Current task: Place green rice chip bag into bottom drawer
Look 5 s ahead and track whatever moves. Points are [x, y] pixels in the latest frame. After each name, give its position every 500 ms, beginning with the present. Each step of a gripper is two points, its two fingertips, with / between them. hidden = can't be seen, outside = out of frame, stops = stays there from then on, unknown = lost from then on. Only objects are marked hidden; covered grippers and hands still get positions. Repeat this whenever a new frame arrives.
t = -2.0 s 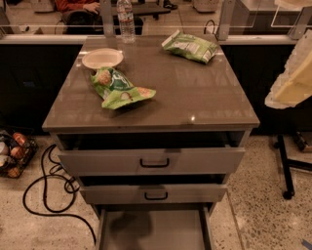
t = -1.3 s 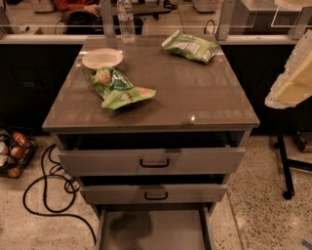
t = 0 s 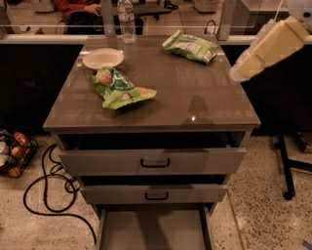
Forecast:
robot gripper with yellow fingers: [234, 76]/[242, 64] [214, 58]/[222, 49] [207, 57]/[216, 49] [193, 57]/[201, 49] [168, 61]/[176, 54] [144, 65]/[151, 59] [122, 74]/[130, 69] [119, 75]/[127, 69] [111, 77]/[120, 71] [104, 79]/[113, 73] [97, 87]/[107, 80]

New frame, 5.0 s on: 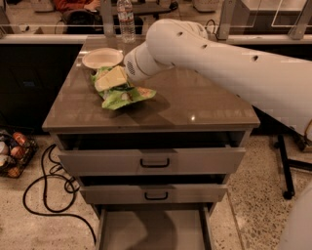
green rice chip bag: [120, 90] [121, 89] [121, 87] [121, 86] [121, 86] [121, 86] [121, 86] [125, 80] [138, 62] [153, 45] [170, 46]
robot gripper with yellow fingers: [97, 87]/[107, 80] [105, 92]/[111, 83] [108, 89]/[112, 83] [110, 87]/[112, 83] [110, 87]/[112, 83] [110, 87]/[112, 83] [110, 87]/[112, 83] [115, 80]/[117, 76] [129, 61]/[132, 57] [143, 41]/[147, 37] [162, 41]/[167, 37]

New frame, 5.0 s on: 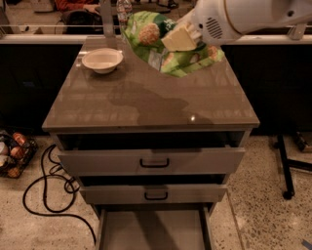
green rice chip bag: [170, 46] [181, 74] [192, 102] [202, 123] [212, 130] [230, 159] [235, 193] [230, 200] [213, 222] [198, 238] [189, 243]
robot gripper with yellow fingers: [162, 41]/[167, 37] [175, 70]/[180, 62] [189, 98]/[194, 88] [201, 119]/[207, 107] [214, 125]/[218, 113] [231, 153]/[234, 140] [235, 188]/[237, 174] [230, 196]/[232, 182] [213, 219]/[214, 205] [198, 237]/[199, 222] [189, 245]/[190, 229]

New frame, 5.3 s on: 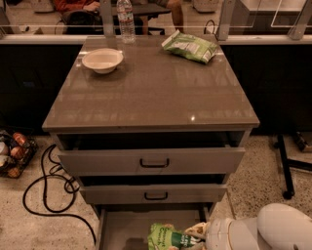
green rice chip bag: [183, 247] [180, 242] [177, 233] [174, 239] [171, 244] [168, 247] [164, 247] [157, 247] [152, 246] [148, 246] [148, 246]
robot gripper with yellow fingers: [183, 248]/[185, 233] [180, 243]/[183, 228] [179, 234]/[180, 220] [175, 238]/[177, 225] [172, 243]/[174, 230] [169, 246]/[170, 233] [164, 245]/[166, 233] [158, 245]/[160, 234] [153, 245]/[155, 234] [149, 245]/[151, 234] [149, 245]/[151, 234]

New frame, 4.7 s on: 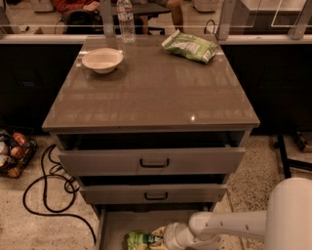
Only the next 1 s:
robot gripper with yellow fingers: [149, 245]/[151, 234] [150, 246]/[151, 233] [153, 248]/[152, 227]

